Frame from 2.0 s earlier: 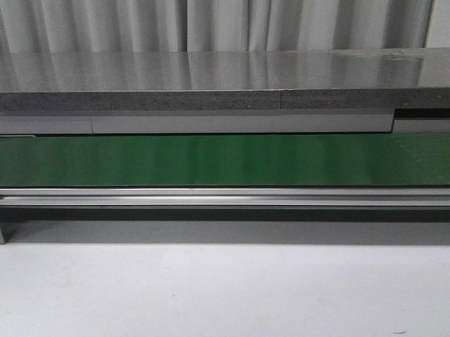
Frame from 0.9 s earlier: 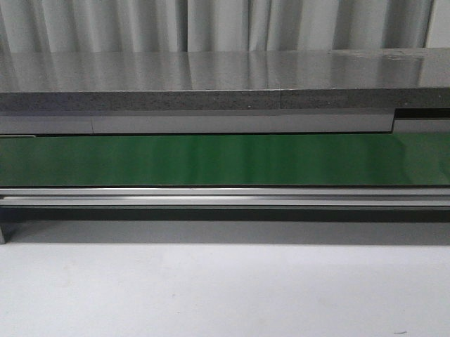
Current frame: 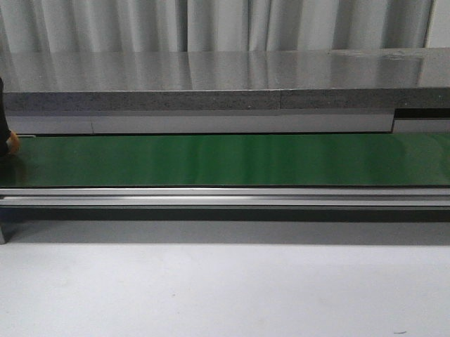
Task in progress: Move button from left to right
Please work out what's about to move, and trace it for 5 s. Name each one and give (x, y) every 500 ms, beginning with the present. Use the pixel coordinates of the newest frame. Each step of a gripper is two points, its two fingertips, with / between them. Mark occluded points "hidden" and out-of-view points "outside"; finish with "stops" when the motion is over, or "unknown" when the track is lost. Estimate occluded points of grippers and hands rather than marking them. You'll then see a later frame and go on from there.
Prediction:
black push button with yellow cap: (7, 146) (30, 148) (54, 151) (77, 153) (108, 153) (139, 153) (170, 153) (202, 152) (233, 152) (265, 152) (298, 152)

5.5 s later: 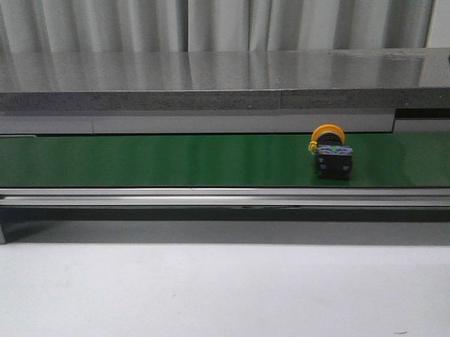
black push button with yellow cap: (331, 152) (367, 152) (399, 153) (409, 154) hidden hidden hidden hidden hidden hidden hidden
robot's right gripper: outside (370, 115)/(428, 117) (372, 149)/(425, 145) (386, 157)/(418, 154) outside outside outside outside outside outside outside

